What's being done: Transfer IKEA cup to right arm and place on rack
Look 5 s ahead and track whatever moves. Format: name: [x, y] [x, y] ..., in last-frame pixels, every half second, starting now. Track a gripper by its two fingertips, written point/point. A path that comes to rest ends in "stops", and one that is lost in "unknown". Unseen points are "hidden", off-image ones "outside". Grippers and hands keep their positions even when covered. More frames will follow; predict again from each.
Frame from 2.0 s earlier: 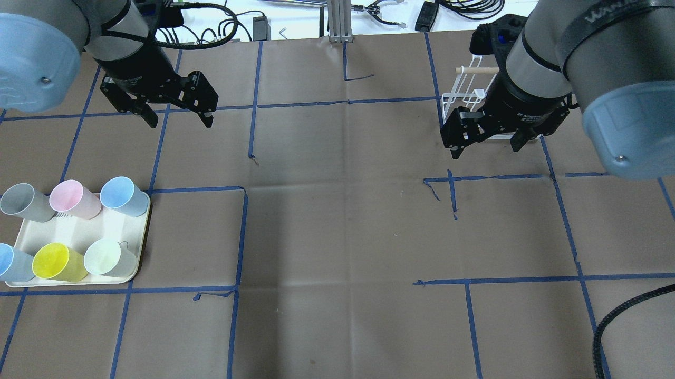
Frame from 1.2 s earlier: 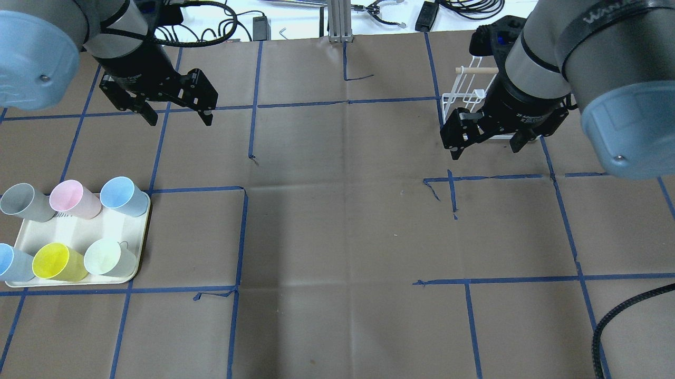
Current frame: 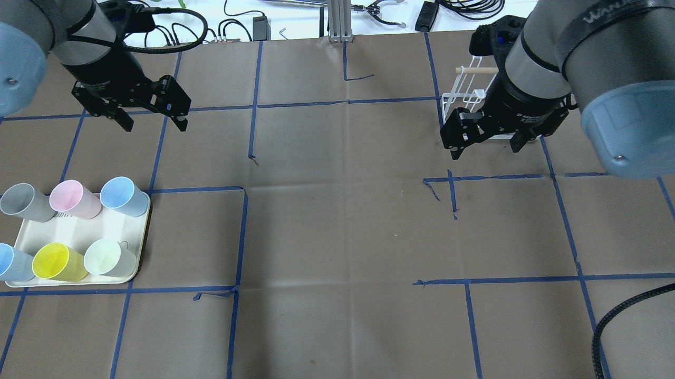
light blue cup: [124, 197] [124, 197] [124, 197] [124, 197] [124, 197] [124, 197] [124, 199] [123, 200] [103, 185] [77, 165] [64, 139]
robot's left gripper: [133, 129]/[183, 128] [84, 153]/[132, 151] [61, 160]/[108, 159] [72, 161]/[116, 161] [89, 177]/[129, 176] [109, 197]/[147, 196] [111, 205]/[148, 204] [113, 202]/[142, 201] [124, 194]/[126, 194] [100, 168]/[101, 168] [70, 133]/[71, 133]
robot's right gripper: [455, 155]/[509, 149] [455, 155]/[509, 149] [455, 155]/[509, 149] [454, 156]/[509, 150] [454, 157]/[508, 151] [454, 157]/[508, 151] [454, 157]/[508, 151] [454, 157]/[508, 151] [454, 157]/[508, 151] [452, 154]/[506, 149] [422, 127]/[473, 134]

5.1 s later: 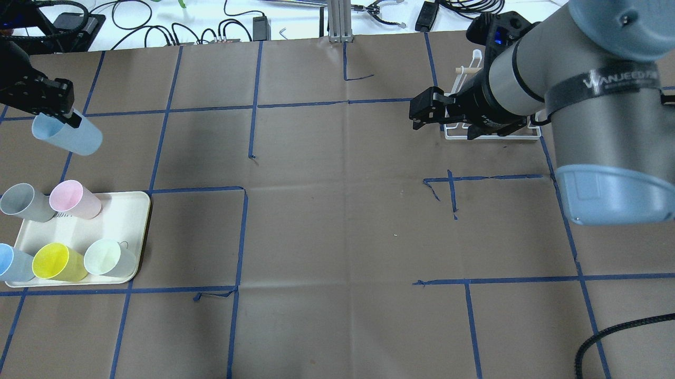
light blue cup: [66, 131] [130, 73] [196, 38] [251, 42] [286, 70] [321, 98] [335, 109] stops
robot's left gripper: [76, 124]/[77, 124] [134, 67]/[134, 66] [196, 33]/[197, 33] [262, 55]/[262, 55] [308, 103]/[309, 104] [332, 127]/[333, 128] stops
robot's right gripper: [417, 124]/[466, 134] [399, 101]/[439, 127] [392, 86]/[418, 127] [388, 95]/[408, 138] [388, 101]/[403, 142] [388, 103]/[400, 145] [389, 97]/[394, 144] [375, 89]/[381, 135] [358, 86]/[367, 131] [347, 86]/[357, 131] [344, 81]/[354, 126]

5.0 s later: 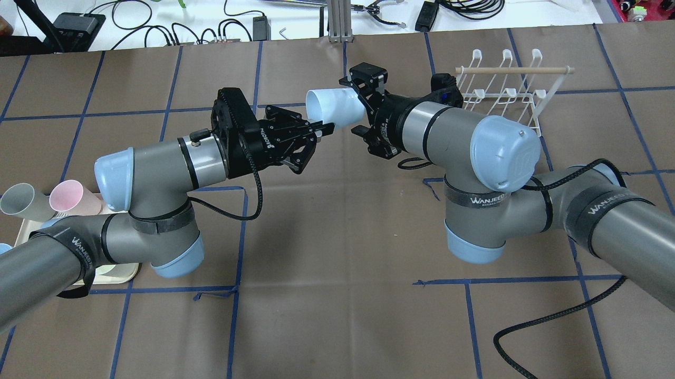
light blue cup: [334, 108] [334, 108] [334, 108] [333, 109] [332, 110] [344, 92] [387, 38] [453, 19] [465, 26] [477, 34] [482, 46]
robot's left gripper: [332, 125]/[333, 126] [333, 125]/[333, 126] [333, 125]/[333, 126] [328, 119]/[336, 132] [315, 110]/[337, 141] [284, 96]/[309, 129] [252, 78]/[280, 105] [207, 47]/[243, 59] [190, 75]/[233, 78] [152, 117]/[204, 117] [131, 136]/[184, 135]
robot's right gripper: [344, 82]/[354, 127] [337, 80]/[348, 124] [334, 83]/[344, 122] [333, 86]/[341, 119] [333, 86]/[341, 118] [340, 67]/[348, 100] [389, 8]/[403, 37] outside outside [476, 7]/[504, 8] [470, 29]/[497, 30]

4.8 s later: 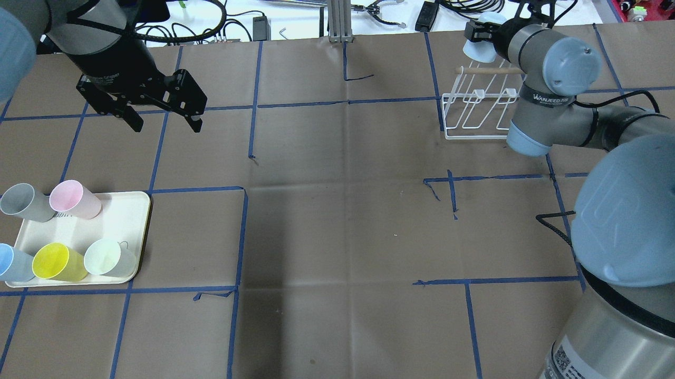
light blue cup: [484, 39] [479, 56] [475, 71] stops
white cup: [110, 259] [110, 259] [110, 259] [110, 259] [110, 259] [110, 259] [109, 259] [106, 260] [93, 249] [51, 206] [71, 132]
robot's left gripper: [142, 128]/[196, 128] [93, 163]/[144, 162] [63, 210]/[111, 210] [59, 225]/[106, 227] [81, 238]/[125, 240] [93, 256]/[134, 256] [102, 263]/[138, 262] [111, 263]/[132, 263] [108, 253]/[109, 253] [63, 203]/[64, 203] [59, 135]/[60, 135]
robot's right gripper: [473, 22]/[499, 23] [465, 34]/[497, 35] [464, 30]/[501, 32] [460, 10]/[499, 10] outside outside/[452, 3] outside/[442, 17] outside/[428, 22] [393, 30]/[413, 70] [397, 60]/[411, 104] [399, 68]/[411, 112]

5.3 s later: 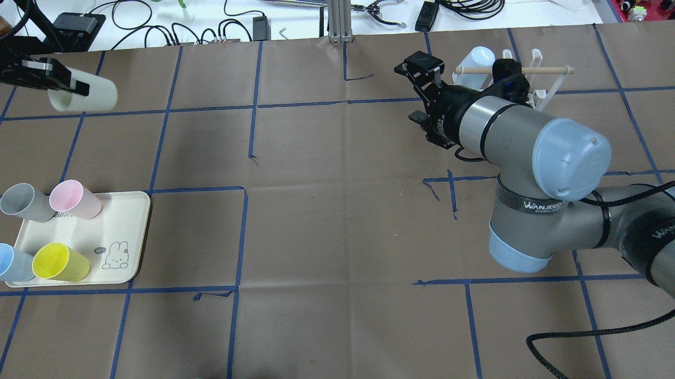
white cup: [83, 92] [139, 59] [194, 26] [244, 30] [291, 58] [314, 69] [321, 72] [324, 76] stops
robot's left gripper: [87, 90]/[88, 90] [139, 25]/[140, 25] [198, 14]/[198, 14] [243, 46]/[244, 46] [289, 78]/[290, 79] [317, 90]/[318, 91] [320, 91]/[320, 92] [321, 94]/[322, 95] stops
robot's right gripper: [399, 69]/[412, 112] [401, 69]/[413, 113] [403, 69]/[415, 112] [402, 70]/[414, 114] [400, 70]/[409, 116] [384, 75]/[392, 121] [375, 74]/[382, 121] [350, 61]/[357, 109] [344, 53]/[351, 100] [341, 48]/[348, 95] [334, 50]/[342, 96]

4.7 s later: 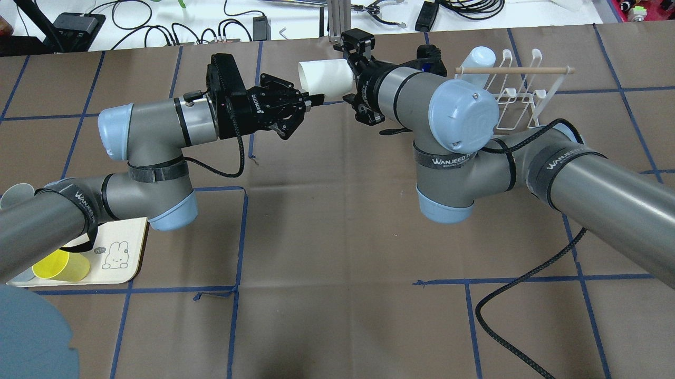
white cup: [326, 79] [326, 79] [324, 80] [321, 80] [317, 81] [318, 80] [327, 71] [362, 55] [418, 37] [491, 12] [543, 2]
robot's left gripper: [323, 97]/[323, 98] [323, 96]/[323, 97] [323, 96]/[323, 97] [319, 88]/[325, 100] [313, 80]/[326, 105] [304, 74]/[322, 109] [273, 67]/[293, 100] [228, 58]/[252, 85] [189, 64]/[220, 75] [190, 84]/[226, 86] [178, 102]/[223, 100]
robot's right gripper: [339, 48]/[347, 95] [331, 52]/[340, 97] [328, 54]/[337, 97] [328, 58]/[335, 93] [327, 59]/[333, 91] [326, 59]/[333, 91] [337, 49]/[343, 81] [368, 31]/[375, 63] [421, 11]/[439, 34] outside outside

